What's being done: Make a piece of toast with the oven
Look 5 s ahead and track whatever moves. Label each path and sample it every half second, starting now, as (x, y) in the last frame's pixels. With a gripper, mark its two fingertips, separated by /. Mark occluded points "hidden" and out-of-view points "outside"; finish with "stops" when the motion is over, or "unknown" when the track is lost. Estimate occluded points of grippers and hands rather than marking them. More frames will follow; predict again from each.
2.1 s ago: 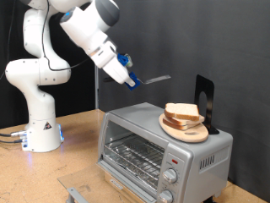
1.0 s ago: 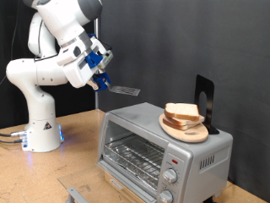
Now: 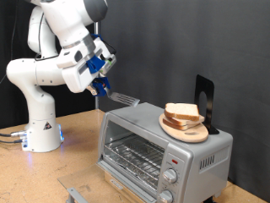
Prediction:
metal spatula with blue grip block: (108, 88) (116, 91) (124, 95) (131, 98) (134, 99) (134, 97) (135, 97) (138, 98) (144, 100) (152, 103) (161, 104)
slice of white bread: (182, 111) (182, 111) (182, 111) (182, 111) (182, 111) (182, 111) (183, 111) (183, 111) (182, 111) (184, 112) (188, 111)
gripper: (96, 92)/(104, 83) (111, 94)/(118, 87) (118, 97)/(124, 90) (121, 99)/(127, 92) (123, 100)/(129, 93) (124, 99)/(130, 92) (125, 97)/(131, 90) (127, 99)/(133, 92) (133, 101)/(140, 94) (142, 104)/(148, 97) (151, 107)/(157, 100)

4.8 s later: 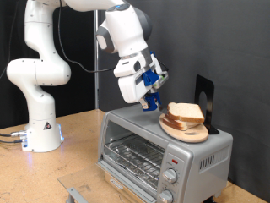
metal spatula with blue grip block: (158, 105) (164, 103) (155, 96) (144, 90) (129, 84) (112, 79) (97, 80) (84, 97) (70, 120) (60, 145) (65, 148)
slice of white bread: (186, 113) (191, 108) (182, 100) (170, 92) (156, 83) (139, 79) (125, 81) (112, 101) (99, 126) (90, 152) (96, 154)
gripper: (147, 106)/(154, 99) (155, 106)/(160, 99) (147, 101)/(152, 93) (141, 97)/(143, 89) (123, 88)/(121, 81) (105, 83)/(105, 76) (90, 84)/(92, 76) (78, 96)/(81, 88) (60, 126)/(65, 117) (51, 153)/(56, 143) (57, 153)/(60, 142)

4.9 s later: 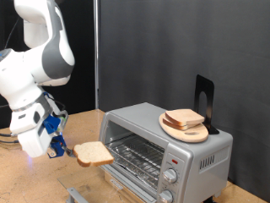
metal spatula with blue grip block: (62, 148) (78, 147) (94, 147) (111, 146) (101, 147) (86, 146) (80, 138) (78, 123) (82, 99) (102, 89) (125, 81)
slice of white bread: (93, 154) (110, 153) (127, 152) (143, 151) (149, 152) stops
gripper: (55, 153)/(59, 142) (70, 153)/(71, 143) (88, 154)/(86, 144) (106, 151)/(103, 142) (100, 153)/(97, 144) (80, 155)/(79, 145) (73, 142)/(73, 131) (72, 129)/(71, 119) (73, 109)/(72, 99) (100, 94)/(97, 86) (123, 84)/(118, 78)

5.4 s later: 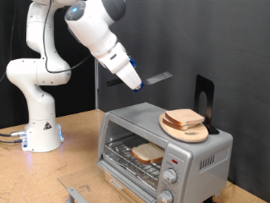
metal spatula with blue grip block: (139, 81) (142, 93) (142, 103) stops
gripper: (137, 87)/(132, 80) (139, 99)/(134, 92) (138, 107)/(133, 99) (139, 109)/(133, 98) (137, 97)/(130, 86) (136, 89)/(131, 77) (123, 95)/(120, 79) (107, 96)/(109, 72) (82, 96)/(86, 71) (75, 103)/(83, 78) (55, 123)/(69, 101)

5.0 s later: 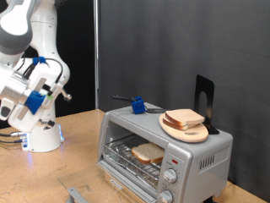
glass oven door with gray handle: (103, 192) (103, 192) (103, 192) (103, 192) (103, 192) (103, 190) (104, 183) (109, 173) (118, 163) (127, 157) (131, 155)
gripper: (55, 123)/(69, 101) (34, 151)/(52, 130) (30, 171)/(47, 149) (34, 182)/(51, 159) (56, 188)/(70, 165) (71, 185)/(85, 163) (73, 170)/(84, 147) (78, 155)/(87, 131) (92, 142)/(99, 119) (99, 135)/(106, 112) (95, 131)/(103, 109)

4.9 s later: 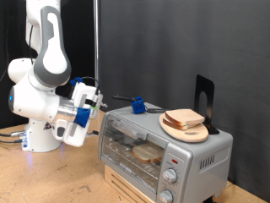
gripper: (98, 132)/(106, 110) (84, 128)/(93, 106) (88, 132)/(96, 109) (96, 145)/(105, 120) (104, 149)/(112, 123) (120, 163)/(125, 135) (126, 174)/(133, 146) (130, 186)/(135, 154) outside/(139, 175) outside/(124, 172) outside/(128, 191)

